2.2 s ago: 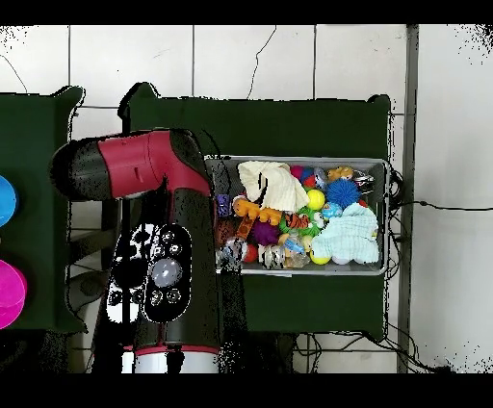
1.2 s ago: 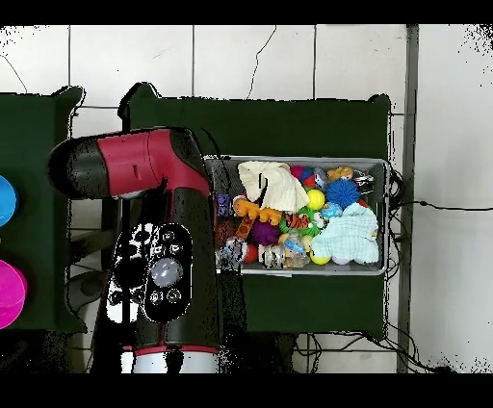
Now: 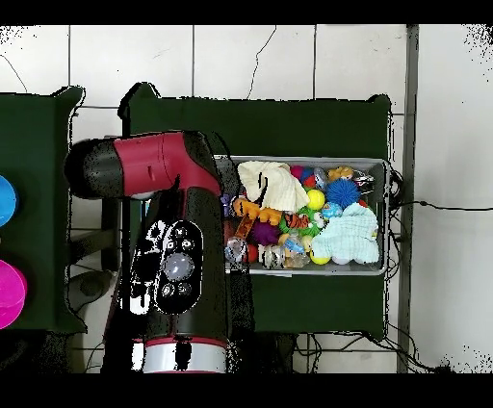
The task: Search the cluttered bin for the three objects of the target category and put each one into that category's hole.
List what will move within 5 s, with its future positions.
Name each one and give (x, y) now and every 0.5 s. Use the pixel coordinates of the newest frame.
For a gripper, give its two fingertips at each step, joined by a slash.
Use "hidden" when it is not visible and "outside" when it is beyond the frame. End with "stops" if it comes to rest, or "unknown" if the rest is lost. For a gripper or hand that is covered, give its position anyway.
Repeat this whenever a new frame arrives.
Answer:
gripper: (172, 158)/(172, 158) (175, 162)/(175, 162) (179, 164)/(179, 164) (182, 166)/(182, 166) (180, 168)/(180, 168) (179, 167)/(179, 167) (175, 174)/(175, 174) (179, 179)/(179, 179) stops

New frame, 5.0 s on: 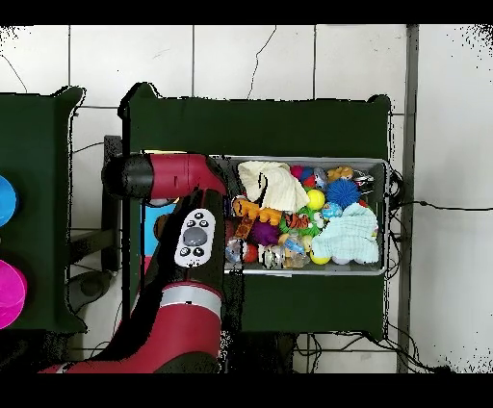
gripper: (181, 178)/(181, 178) (181, 178)/(181, 178) (180, 178)/(181, 178) (173, 178)/(184, 177) (173, 178)/(184, 177) (180, 177)/(180, 177) (180, 177)/(180, 177) (180, 176)/(180, 176) (177, 174)/(177, 174) (172, 167)/(172, 167) (174, 168)/(174, 168)

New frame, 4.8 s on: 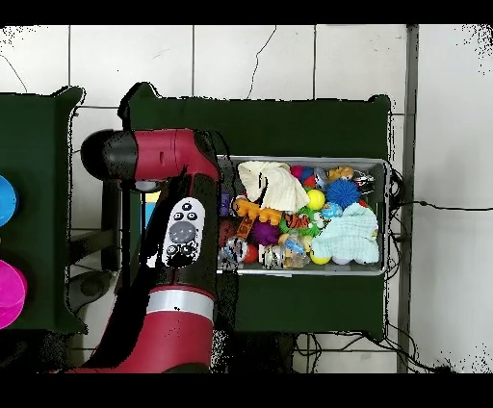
gripper: (174, 168)/(174, 168) (174, 168)/(174, 168) (173, 168)/(173, 168) (170, 164)/(170, 164) (169, 161)/(169, 161) (168, 160)/(168, 160) (170, 162)/(170, 162) (179, 166)/(179, 166) (177, 164)/(177, 164) (167, 162)/(167, 162) (166, 162)/(166, 162)

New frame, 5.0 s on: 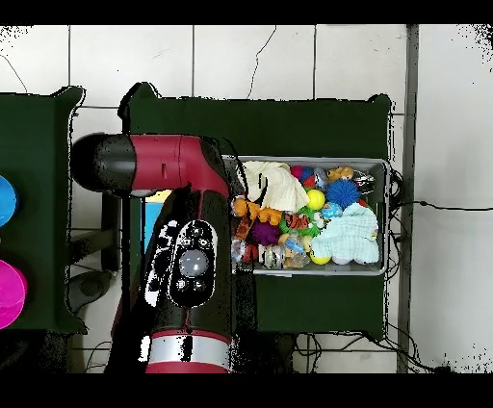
gripper: (166, 162)/(166, 162) (169, 161)/(169, 161) (166, 160)/(175, 160) (162, 161)/(179, 160) (162, 161)/(179, 160) (169, 161)/(173, 160) (171, 161)/(171, 161) (165, 161)/(176, 160) (162, 161)/(179, 160) (159, 155)/(176, 154) (157, 151)/(174, 150)

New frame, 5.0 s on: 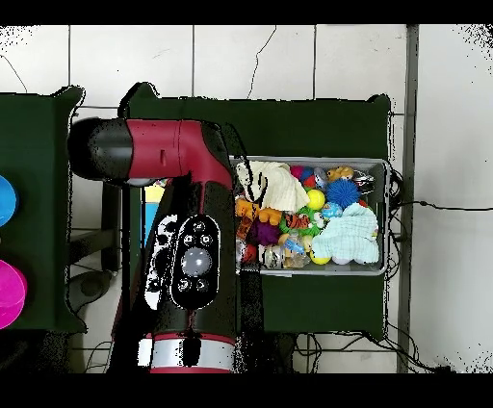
small multicoloured plush toy: (165, 178) (165, 178) (165, 178) (165, 178) (165, 178) (165, 178) (168, 176) hidden hidden (175, 148) (175, 151)
gripper: (157, 151)/(174, 150) (159, 151)/(172, 151) (166, 151)/(166, 151) (167, 150)/(167, 150) (168, 136)/(168, 136) (172, 129)/(172, 129) (179, 123)/(179, 123) (186, 131)/(186, 131) (185, 141)/(185, 141) (185, 153)/(185, 153) (189, 161)/(189, 161)

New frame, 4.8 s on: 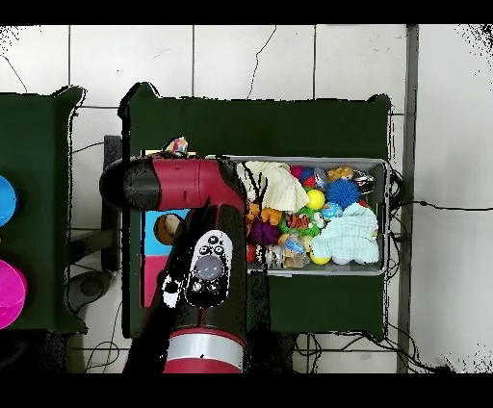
small multicoloured plush toy: (176, 149) (173, 154) hidden (165, 157) (165, 157) (165, 157) hidden hidden hidden (163, 158) (163, 158)
gripper: (188, 159)/(188, 159) (185, 165)/(185, 165) (171, 172)/(171, 172) (177, 168)/(177, 168) (180, 164)/(180, 164) (180, 164)/(180, 164) (186, 158)/(186, 158) (195, 151)/(195, 151) (186, 156)/(186, 156) (173, 161)/(173, 161) (169, 159)/(169, 159)

